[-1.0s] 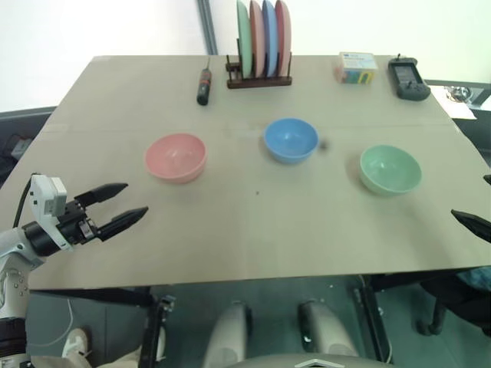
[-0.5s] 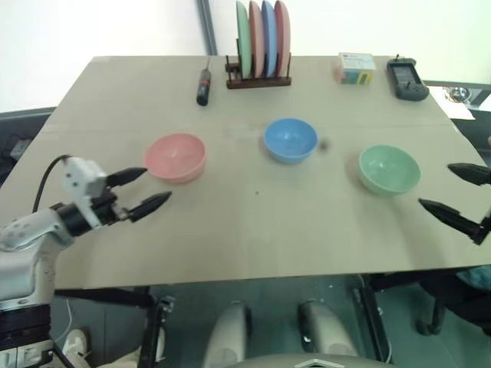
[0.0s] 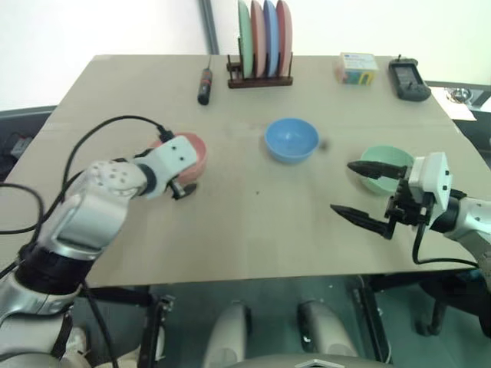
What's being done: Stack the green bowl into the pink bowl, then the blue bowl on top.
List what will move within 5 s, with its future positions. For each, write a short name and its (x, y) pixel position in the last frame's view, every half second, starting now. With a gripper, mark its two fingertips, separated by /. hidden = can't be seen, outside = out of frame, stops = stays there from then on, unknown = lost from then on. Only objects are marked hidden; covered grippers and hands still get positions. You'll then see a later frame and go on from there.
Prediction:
pink bowl: (176, 158) (176, 150) (224, 171) (262, 189) (262, 189) (262, 189) (258, 190) stops
green bowl: (390, 169) (390, 169) (389, 169) (388, 169) (348, 165) (308, 161) (259, 164) (259, 186) (251, 188) stops
blue bowl: (291, 140) (291, 140) (291, 140) (291, 140) (291, 140) (291, 140) (287, 140) (287, 140) (279, 140) (271, 135) (259, 129)
left gripper: (179, 157)/(197, 185) (186, 161)/(202, 171) (231, 176)/(238, 199) (262, 169)/(269, 205) (227, 178)/(234, 215) (192, 187)/(199, 225) (162, 193)/(170, 231) (164, 184)/(177, 220) (165, 191)/(180, 228) (162, 188)/(180, 224) (166, 186)/(185, 220)
right gripper: (347, 165)/(330, 205) (342, 171)/(325, 212) (353, 171)/(332, 208) (369, 163)/(343, 193) (333, 168)/(313, 191) (297, 173)/(284, 189) (251, 184)/(245, 194) (271, 132)/(265, 164) (280, 138)/(278, 163) (271, 143)/(264, 162) (266, 147)/(252, 163)

